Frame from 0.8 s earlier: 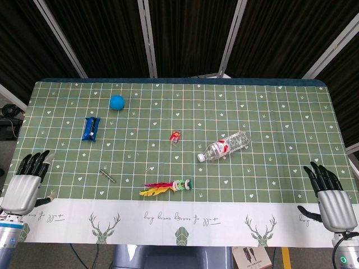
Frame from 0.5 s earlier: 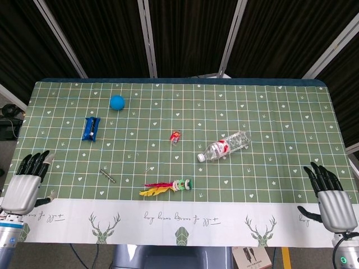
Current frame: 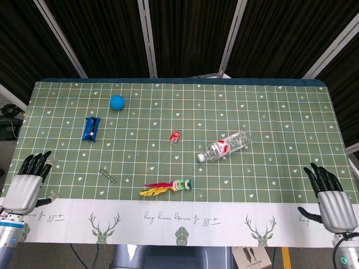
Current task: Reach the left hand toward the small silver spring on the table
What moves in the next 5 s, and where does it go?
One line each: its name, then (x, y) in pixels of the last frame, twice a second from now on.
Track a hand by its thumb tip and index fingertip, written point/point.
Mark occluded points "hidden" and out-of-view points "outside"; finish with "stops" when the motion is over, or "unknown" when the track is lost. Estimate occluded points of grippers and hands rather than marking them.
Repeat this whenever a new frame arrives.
small silver spring: (108, 176) (108, 176) (108, 176) (108, 176) (108, 176) (108, 176) hidden hidden hidden (128, 165) (140, 169)
left robot hand: (57, 194)/(57, 160) (62, 187)/(64, 165) (89, 182)/(96, 167) (102, 189)/(111, 175) (106, 190)/(115, 177) (109, 189)/(117, 178) (110, 188)/(118, 179) (111, 187)/(119, 177) (118, 179)/(123, 168) (134, 171)/(135, 159) (145, 171)/(144, 160)

